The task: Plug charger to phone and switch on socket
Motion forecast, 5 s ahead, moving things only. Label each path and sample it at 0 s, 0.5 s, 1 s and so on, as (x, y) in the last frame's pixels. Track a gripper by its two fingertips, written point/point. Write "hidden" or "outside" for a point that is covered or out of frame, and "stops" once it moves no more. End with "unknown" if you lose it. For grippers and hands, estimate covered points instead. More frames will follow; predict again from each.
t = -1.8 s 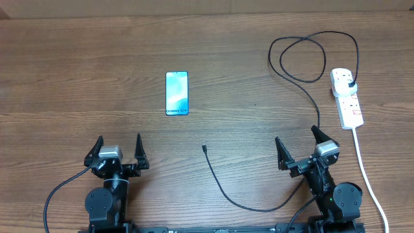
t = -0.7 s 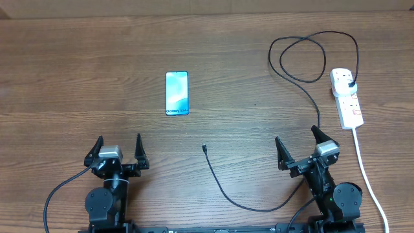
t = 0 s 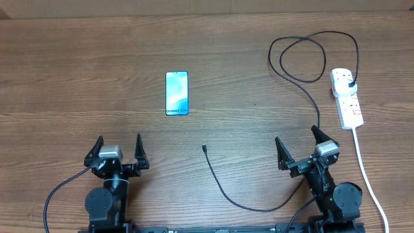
Galaxy smartphone with blue screen: (177, 93) (177, 93) (177, 93) (177, 93) (177, 93) (177, 93) (177, 93) (177, 93) (177, 95) (178, 96) (181, 101)
robot's left gripper: (103, 139)/(138, 136) (103, 139)/(138, 136) (101, 138)/(138, 136) (115, 99)/(149, 101) (155, 81)/(165, 80) (170, 81)/(194, 81) (165, 90)/(193, 91) (165, 92)/(192, 91) (167, 101)/(190, 100) (164, 113)/(192, 112) (167, 95)/(190, 94)

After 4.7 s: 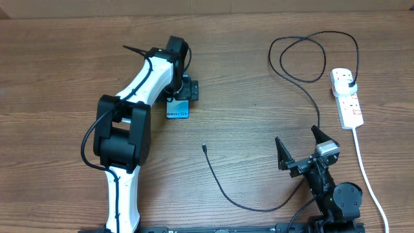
Galaxy smartphone with blue screen: (178, 96) (184, 105) (186, 111) (186, 111) (186, 111) (187, 111) (188, 109) (190, 106) (190, 104) (191, 104) (195, 109)
robot's left gripper: (165, 100)/(192, 99) (173, 101)/(195, 102) (175, 107)/(202, 109) (175, 109)/(200, 112) (175, 109)/(200, 112) (178, 109)/(199, 112) (179, 107)/(199, 106) (178, 97)/(205, 98) (179, 98)/(204, 99) (180, 99)/(205, 100) (185, 104)/(206, 103)

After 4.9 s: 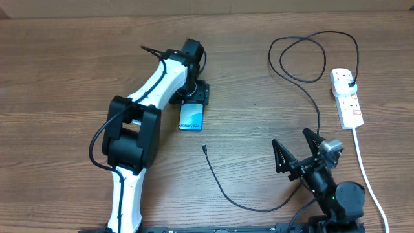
Galaxy smartphone with blue screen: (192, 109) (204, 110) (210, 109) (209, 109) (209, 112) (211, 113) (209, 115) (208, 116) (202, 98) (213, 101) (220, 100)
robot's left gripper: (183, 103)/(204, 103) (197, 107)/(215, 101) (202, 106)/(219, 99) (199, 105)/(219, 102) (197, 103)/(225, 102) (201, 105)/(224, 106) (196, 108)/(221, 111) (198, 110)/(219, 113) (193, 95)/(214, 94) (205, 98)/(226, 95) (215, 100)/(235, 98)
robot's right gripper: (276, 140)/(304, 130) (280, 109)/(310, 109) (254, 104)/(275, 108) (246, 106)/(268, 109) (249, 107)/(277, 110) (252, 108)/(280, 111) (252, 110)/(281, 113) (252, 110)/(281, 113) (248, 107)/(275, 113) (225, 111)/(248, 115) (218, 110)/(236, 114)

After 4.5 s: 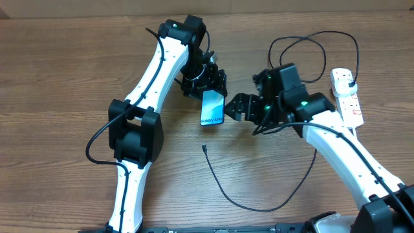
Galaxy smartphone with blue screen: (213, 101) (220, 100) (227, 99) (232, 93) (229, 75) (226, 72) (215, 75) (182, 86) (190, 89) (198, 92) (196, 90)
robot's left gripper: (205, 98)/(226, 95) (215, 100)/(235, 98) (219, 99)/(239, 96) (216, 88)/(235, 81) (235, 67)/(236, 62) (237, 62)/(237, 61) (222, 67)/(223, 67) (182, 79)/(183, 79) (189, 96)/(190, 96) (195, 101)/(196, 101) (189, 69)/(190, 69)
robot's right gripper: (225, 111)/(248, 115) (218, 110)/(236, 114) (227, 112)/(227, 112) (234, 102)/(234, 102) (228, 84)/(228, 84) (226, 85)/(226, 85) (226, 88)/(235, 92) (248, 128)/(265, 132) (239, 135)/(257, 136) (238, 136)/(255, 136) (215, 160)/(233, 152)

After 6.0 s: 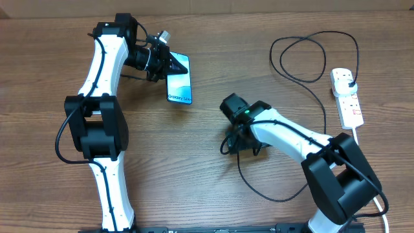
Galaxy smartphone with blue screen: (179, 78) (179, 78) (179, 78) (179, 78) (179, 78) (179, 78) (180, 76) (180, 76) (181, 77) (185, 74) (186, 72)
robot's left gripper: (186, 72)/(187, 71) (186, 72)/(187, 72) (186, 72)/(187, 72) (186, 72)/(187, 72) (186, 72)/(187, 72) (186, 72)/(187, 72) (187, 70)/(188, 70) (187, 70)/(188, 70) (189, 71)/(190, 70) (192, 69)/(192, 69) (197, 65)/(197, 65)
robot's right gripper: (237, 147)/(266, 140) (237, 129)/(251, 128) (249, 135)/(256, 135) (240, 119)/(249, 120) (235, 124)/(246, 125) (236, 128)/(248, 128) (249, 129)/(262, 130) (248, 125)/(261, 127) (253, 125)/(256, 126) (252, 127)/(252, 127) (240, 125)/(240, 125)

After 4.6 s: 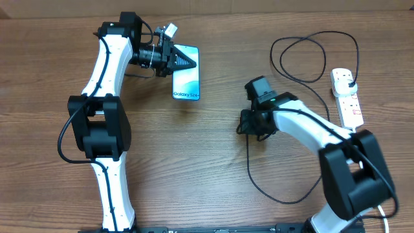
Galaxy smartphone with blue screen: (186, 72) (186, 72) (192, 68) (207, 72) (208, 62) (209, 59) (210, 56) (179, 61) (149, 67) (140, 74) (140, 75)
black charger cable: (304, 104) (300, 102) (295, 99) (290, 99) (288, 97) stops
robot's left gripper: (195, 65)/(195, 64) (197, 62)/(197, 62) (203, 58)/(203, 58) (217, 64)/(217, 63) (219, 50)/(219, 50) (220, 50)/(220, 50) (217, 44)/(217, 44) (166, 39)/(166, 38) (153, 61)/(153, 61) (142, 69)/(143, 69) (142, 70)/(143, 70)
robot's right gripper: (248, 128)/(248, 128) (235, 129)/(235, 129) (224, 123)/(224, 123) (207, 123)/(207, 123) (206, 113)/(206, 113) (207, 107)/(207, 107) (209, 110)/(209, 110) (213, 119)/(220, 120) (193, 114)/(203, 112) (187, 107)/(196, 105) (195, 106)/(198, 105)

